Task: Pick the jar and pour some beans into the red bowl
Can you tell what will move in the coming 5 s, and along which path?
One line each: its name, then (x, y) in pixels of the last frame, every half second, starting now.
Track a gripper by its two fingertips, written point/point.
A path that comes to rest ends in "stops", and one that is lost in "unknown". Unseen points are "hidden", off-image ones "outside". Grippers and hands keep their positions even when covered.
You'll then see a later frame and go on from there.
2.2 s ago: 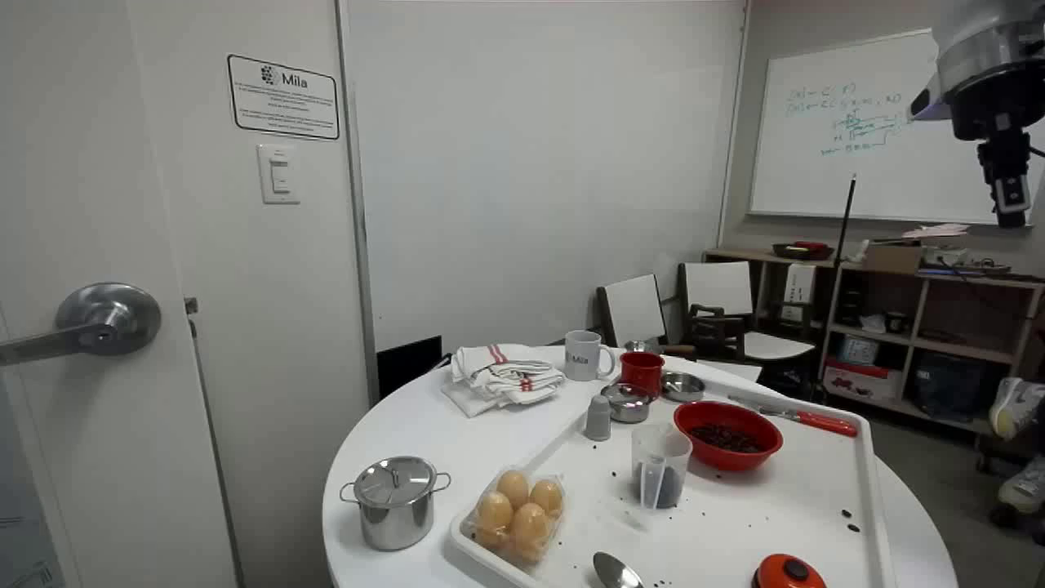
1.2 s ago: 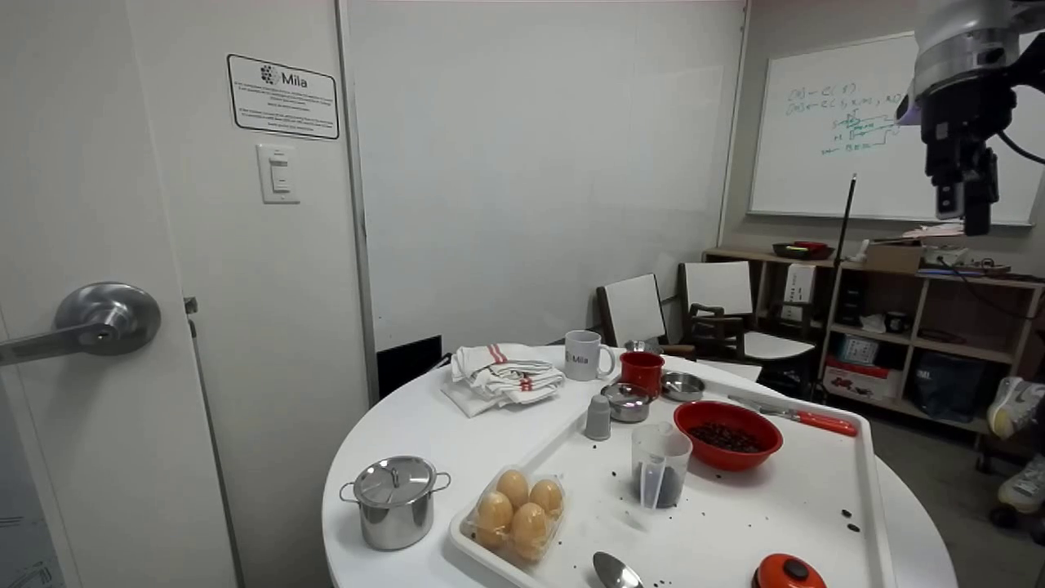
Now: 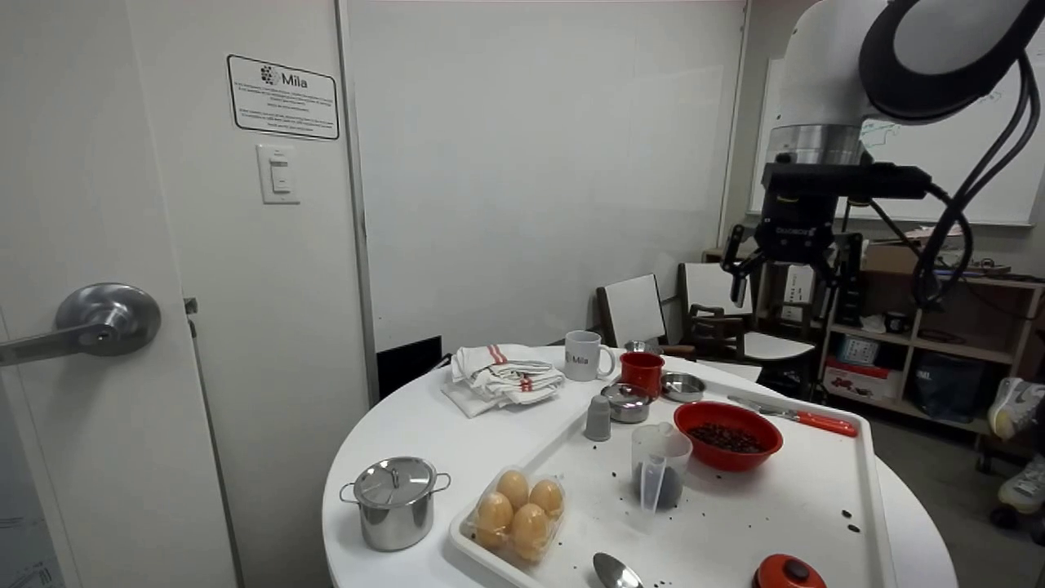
clear plastic measuring cup: (660, 467) (660, 467) (660, 467) (660, 467) (660, 467) (660, 467) (659, 467) (658, 467) (659, 465) (664, 452) (669, 439)
gripper: (812, 315)/(738, 307) (804, 331)/(727, 325) (815, 348)/(737, 342) (793, 380)/(712, 384) (737, 413)/(663, 414) (711, 453)/(639, 450) (684, 470)/(643, 467) (670, 467)/(647, 465) (693, 463)/(634, 460) (689, 468)/(643, 466) (683, 467)/(663, 467)

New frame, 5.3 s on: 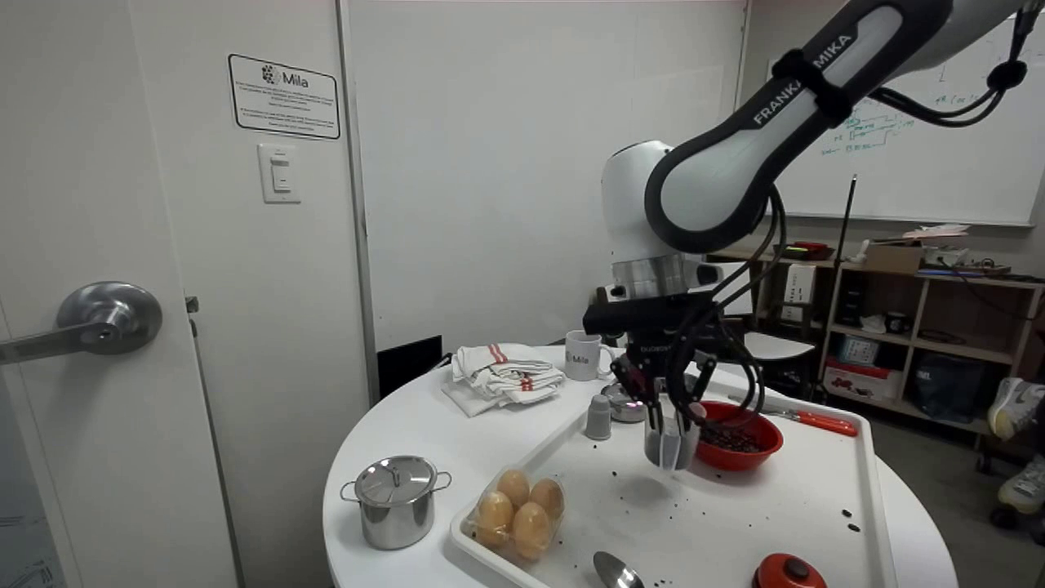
clear plastic measuring cup: (673, 430) (703, 400) (746, 388) (766, 392) (767, 400) (767, 408) (768, 389) (793, 377) (792, 377) (772, 373) (776, 363)
gripper: (681, 434)/(662, 433) (707, 387)/(688, 388) (767, 362)/(747, 366) (806, 358)/(788, 366) (809, 364)/(791, 373) (788, 368)/(769, 376) (784, 348)/(765, 354) (815, 326)/(796, 333) (812, 328)/(793, 334) (785, 327)/(766, 333) (789, 313)/(770, 319)

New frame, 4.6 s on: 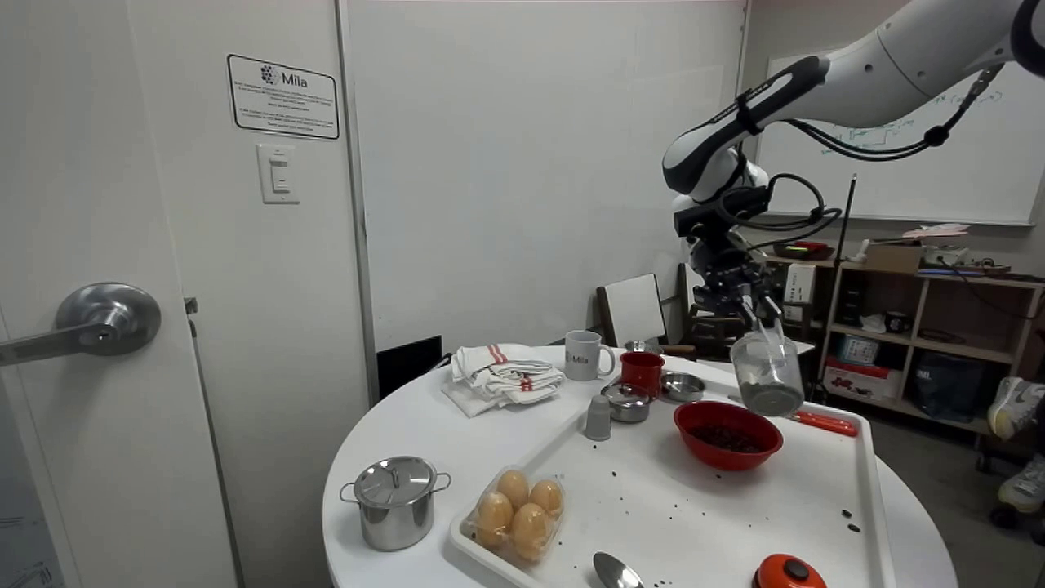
clear plastic measuring cup: (767, 372) (778, 361) (783, 350) (776, 344) (773, 342) (768, 334) (764, 321) (763, 307) (766, 296) (763, 293) (756, 296)
gripper: (782, 325)/(763, 330) (794, 310)/(775, 315) (796, 298)/(776, 303) (787, 291)/(768, 295) (786, 293)/(767, 297) (782, 286)/(762, 290) (781, 274)/(761, 277) (779, 262)/(759, 264) (783, 252)/(764, 253) (781, 249)/(762, 251) (774, 253)/(755, 255)

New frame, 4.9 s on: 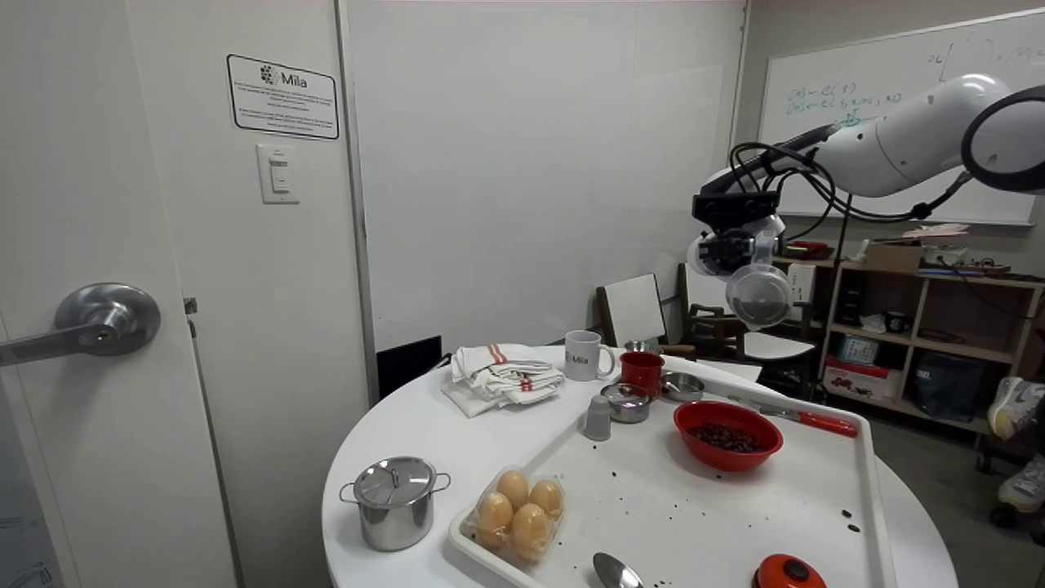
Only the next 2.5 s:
clear plastic measuring cup: (759, 294) (738, 313) (716, 331) (693, 353) (667, 388) (645, 416)
gripper: (777, 251)/(758, 252) (750, 275)/(732, 278) (740, 283)/(721, 289) (697, 309)/(679, 314) (640, 363)/(624, 364) (661, 426)/(644, 426)

